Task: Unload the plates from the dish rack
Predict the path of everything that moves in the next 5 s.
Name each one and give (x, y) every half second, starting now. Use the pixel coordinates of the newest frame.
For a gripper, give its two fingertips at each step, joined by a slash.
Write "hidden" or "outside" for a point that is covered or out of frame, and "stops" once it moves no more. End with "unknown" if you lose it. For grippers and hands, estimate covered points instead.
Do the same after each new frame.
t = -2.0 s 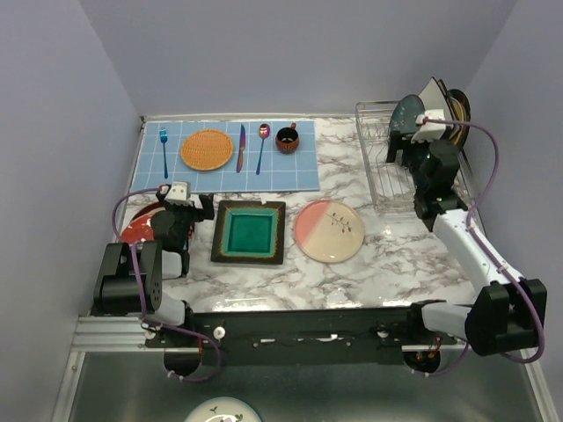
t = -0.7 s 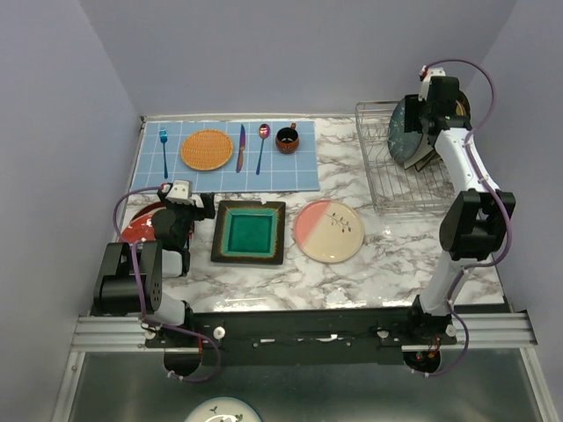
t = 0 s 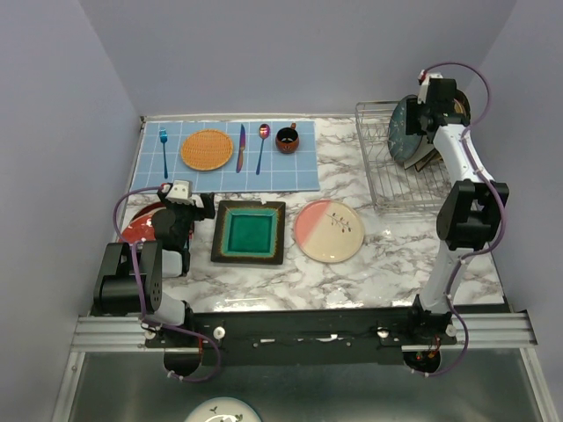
dark teal round plate: (406, 128) (406, 128) (406, 128) (406, 128) (407, 128) (413, 126) (415, 120) (390, 116) (367, 128) (344, 159) (331, 178)
robot's right gripper: (412, 129)/(431, 127) (409, 131)/(427, 130) (409, 133)/(426, 131) (410, 133)/(424, 132) (422, 132)/(422, 132) (428, 128)/(428, 128) (435, 116)/(435, 116) (426, 98)/(426, 98) (388, 133)/(388, 133) (365, 156)/(365, 155) (353, 171)/(354, 171)

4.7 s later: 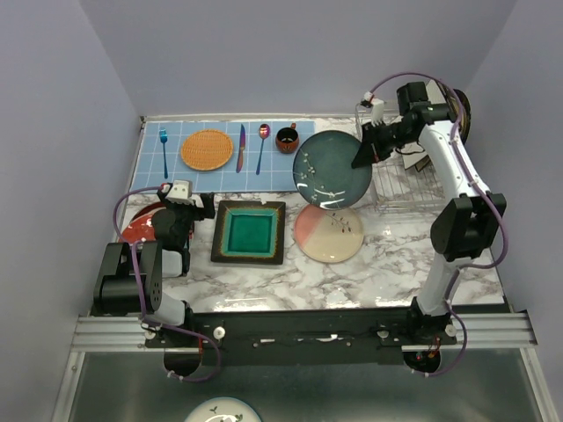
dark teal round plate: (333, 170) (330, 184) (319, 188) (306, 189) (291, 192) (270, 197) (266, 201) (268, 198) (268, 201) (275, 210) (274, 211)
robot's left gripper: (184, 188)/(212, 191) (184, 188)/(212, 191) (186, 189)/(213, 192) (177, 173)/(206, 177) (161, 165)/(189, 172) (167, 168)/(194, 179) (177, 170)/(198, 183) (169, 182)/(192, 194) (162, 176)/(188, 187) stops
robot's right gripper: (355, 164)/(355, 164) (352, 176)/(352, 176) (334, 182)/(334, 182) (330, 182)/(330, 182) (307, 179)/(307, 179) (283, 180)/(283, 180) (287, 195)/(288, 195) (286, 187)/(286, 187) (285, 191)/(285, 191) (293, 201)/(293, 201) (293, 202)/(293, 202)

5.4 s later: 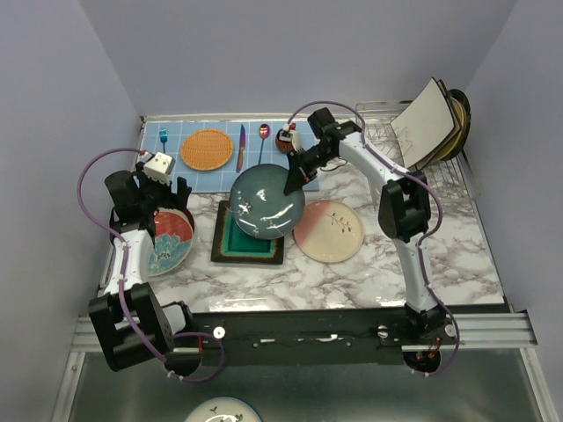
dark teal round plate: (267, 201) (259, 209) (251, 214) (247, 221) (246, 222) (247, 222) (249, 222) stops
robot's right gripper: (285, 193)/(285, 193) (276, 200)/(276, 200) (267, 206)/(267, 206) (264, 211)/(264, 211) (263, 213)/(263, 213) (264, 214)/(265, 213) (267, 215)/(269, 214) (269, 216)/(272, 214) (270, 216)/(276, 213) (271, 215)/(278, 210) (276, 210)/(284, 205)

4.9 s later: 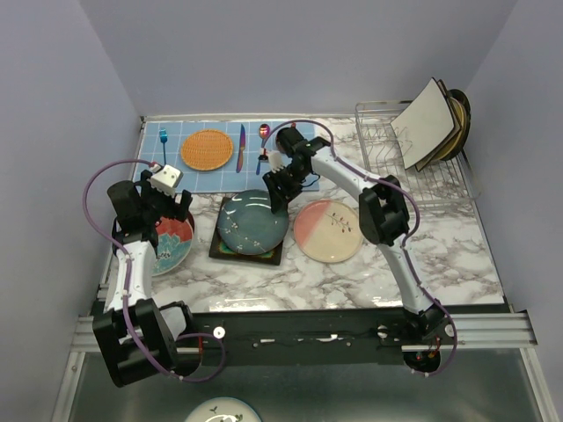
robot's left gripper: (167, 184)/(191, 197) (167, 185)/(192, 198) (173, 181)/(198, 193) (192, 173)/(217, 184) (189, 170)/(215, 179) (189, 171)/(215, 180) stops
robot's right gripper: (275, 211)/(283, 206) (282, 207)/(290, 201) (296, 184)/(306, 177) (368, 142)/(379, 138) (415, 116)/(431, 113) (442, 122)/(457, 120) (443, 125)/(458, 124) (443, 126)/(457, 124) (443, 125)/(455, 124) (441, 125)/(451, 124) (440, 121)/(440, 121)

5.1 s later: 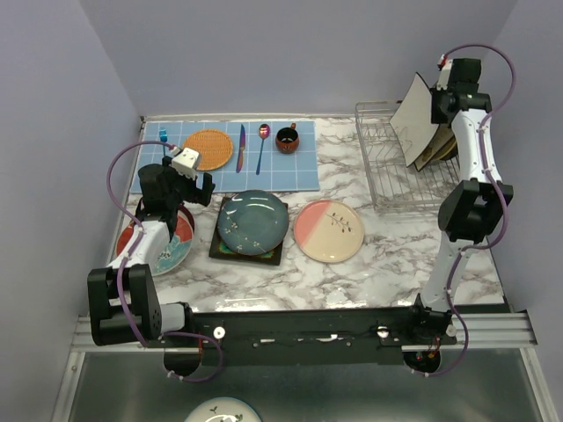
white square plate: (415, 120) (416, 120) (419, 120) (418, 120) (413, 120) (412, 114) (411, 109) (397, 105) (372, 148) (362, 180) (328, 194)
robot's right gripper: (438, 120)/(438, 120) (437, 121)/(437, 121) (438, 123)/(447, 123) (434, 119)/(434, 119) (434, 120)/(434, 120) (441, 123)/(441, 123) (441, 107)/(441, 107) (426, 107)/(426, 107) (405, 145)/(405, 145) (393, 172)/(393, 172) (357, 180)/(357, 180)

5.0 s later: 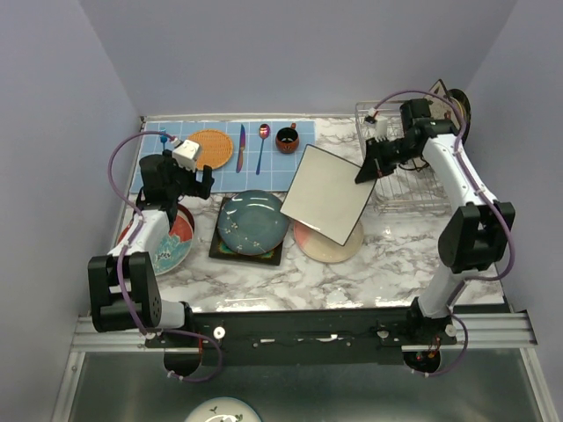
white square plate: (328, 194) (299, 195) (279, 198) (260, 206) (252, 206) (249, 210) (249, 211) (249, 215) (249, 217) stops
robot's left gripper: (188, 168)/(213, 179) (180, 158)/(206, 167) (178, 156)/(204, 164) (176, 157)/(203, 166) stops
robot's right gripper: (357, 180)/(357, 180) (326, 178)/(326, 178) (303, 180)/(303, 180) (286, 188)/(286, 188) (278, 189)/(278, 189) (275, 193)/(275, 193) (275, 193)/(275, 193) (275, 198)/(275, 198) (275, 200)/(275, 200) stops

